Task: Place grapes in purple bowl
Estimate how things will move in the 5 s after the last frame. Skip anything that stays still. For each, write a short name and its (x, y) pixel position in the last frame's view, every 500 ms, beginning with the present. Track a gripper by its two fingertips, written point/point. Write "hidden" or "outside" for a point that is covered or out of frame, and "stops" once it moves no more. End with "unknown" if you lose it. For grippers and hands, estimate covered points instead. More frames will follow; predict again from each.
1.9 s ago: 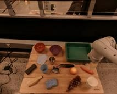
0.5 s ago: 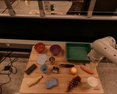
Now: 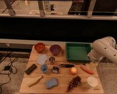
robot's right gripper: (91, 70)/(88, 56) (91, 70)/(88, 56) (91, 70)/(88, 56) (91, 70)/(88, 57) (90, 72)/(86, 58) (90, 73)/(85, 59) (89, 74)/(84, 60) (88, 77)/(81, 64) (87, 83)/(77, 69) (83, 87)/(72, 74) (81, 89)/(70, 77)

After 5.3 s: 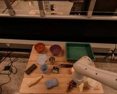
bunch of dark red grapes: (74, 83) (74, 83) (74, 83) (74, 83) (74, 83) (74, 81) (74, 80) (73, 79) (72, 78) stops
robot's right gripper: (80, 91)/(70, 78) (79, 91)/(69, 78) (79, 91)/(69, 78) (77, 93)/(66, 82) (72, 93)/(62, 82) (70, 86)/(60, 77) (71, 86)/(61, 77) (68, 83)/(64, 79) (68, 82)/(65, 79) (67, 81)/(66, 79) (68, 81)/(66, 79)

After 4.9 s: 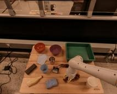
bunch of dark red grapes: (72, 78) (72, 78) (72, 78) (71, 77) (69, 76) (68, 76) (67, 74) (65, 70) (65, 67) (66, 67) (64, 62)
robot's right gripper: (68, 81)/(66, 79) (68, 81)/(66, 80) (68, 81)/(67, 80) (66, 81)/(64, 79) (65, 79)/(63, 78) (65, 79)/(63, 77) (63, 77)/(61, 76) (62, 74)/(60, 72) (62, 70)/(60, 68) (62, 70)/(60, 68) (61, 65)/(60, 64)

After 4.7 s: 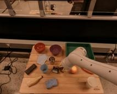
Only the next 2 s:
bunch of dark red grapes: (66, 67) (64, 58) (62, 53) (62, 52) (59, 51)
robot's right gripper: (62, 70)/(60, 68) (61, 62)/(59, 60) (59, 54)/(57, 53) (58, 54)/(57, 53) (56, 54)/(55, 52)

